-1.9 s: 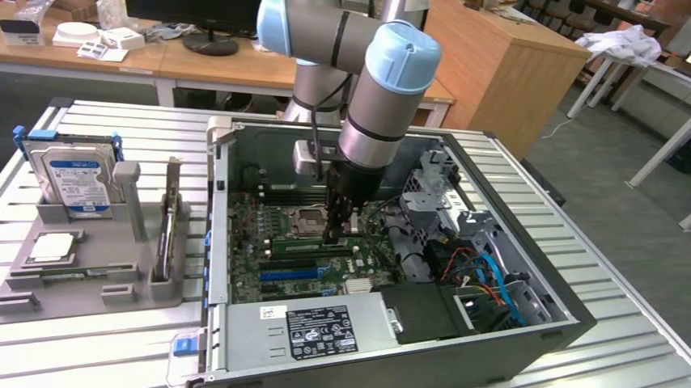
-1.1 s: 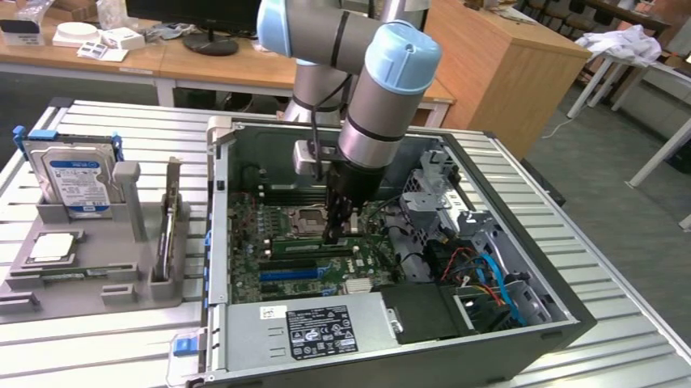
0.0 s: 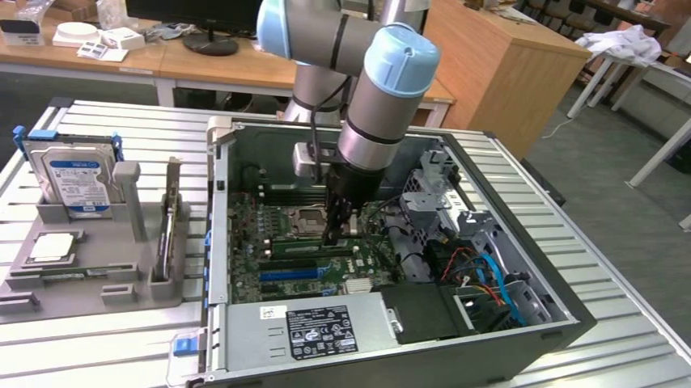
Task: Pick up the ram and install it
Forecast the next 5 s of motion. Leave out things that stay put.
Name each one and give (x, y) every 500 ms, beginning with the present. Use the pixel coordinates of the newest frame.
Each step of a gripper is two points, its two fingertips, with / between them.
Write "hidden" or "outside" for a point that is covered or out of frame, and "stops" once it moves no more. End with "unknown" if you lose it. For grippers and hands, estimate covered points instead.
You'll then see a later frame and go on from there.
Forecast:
gripper: (328, 243)/(328, 243) (328, 244)/(328, 244) (328, 244)/(328, 244) (327, 242)/(328, 246) (327, 240)/(328, 248) (328, 236)/(330, 244) (330, 228)/(332, 236) (333, 219)/(335, 226) (336, 208)/(338, 216) (339, 199)/(341, 206) (342, 191)/(344, 199)

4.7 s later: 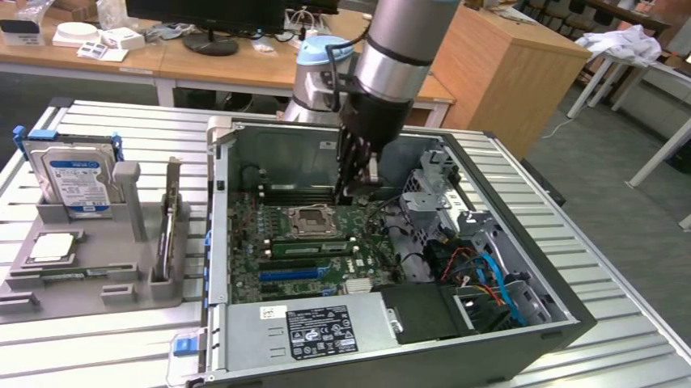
gripper: (340, 195)/(342, 203) (342, 191)/(344, 198) (342, 190)/(345, 197) (343, 187)/(346, 195) (344, 185)/(347, 193) stops

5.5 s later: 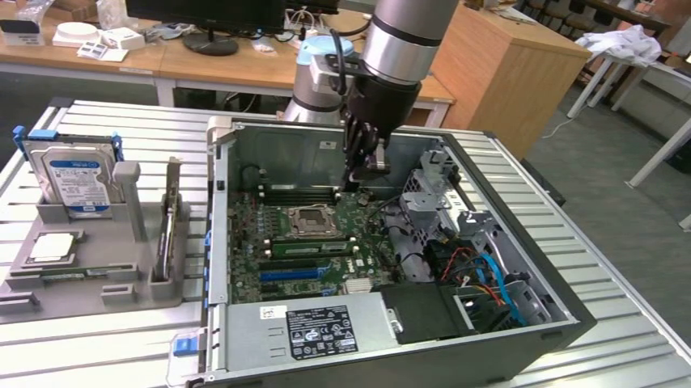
gripper: (347, 189)/(347, 189) (350, 189)/(350, 189) (352, 189)/(352, 189) (355, 189)/(355, 189) (358, 189)/(358, 189) (360, 189)/(360, 189) stops

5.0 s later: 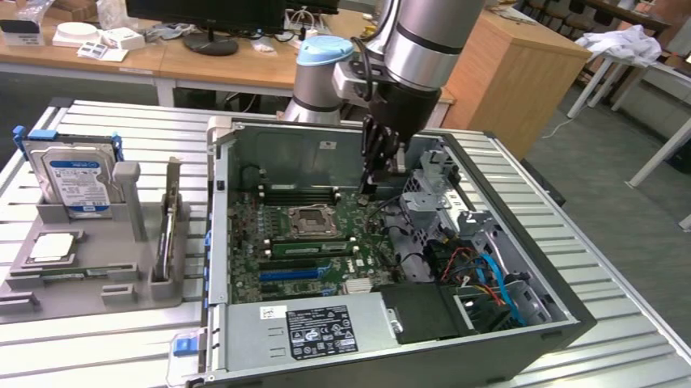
gripper: (365, 191)/(365, 191) (364, 193)/(365, 193) (364, 196)/(364, 196) (363, 198)/(363, 198) (362, 201)/(362, 201) (361, 202)/(362, 203) (361, 204)/(361, 204) (360, 206)/(360, 206) (359, 208)/(359, 208) stops

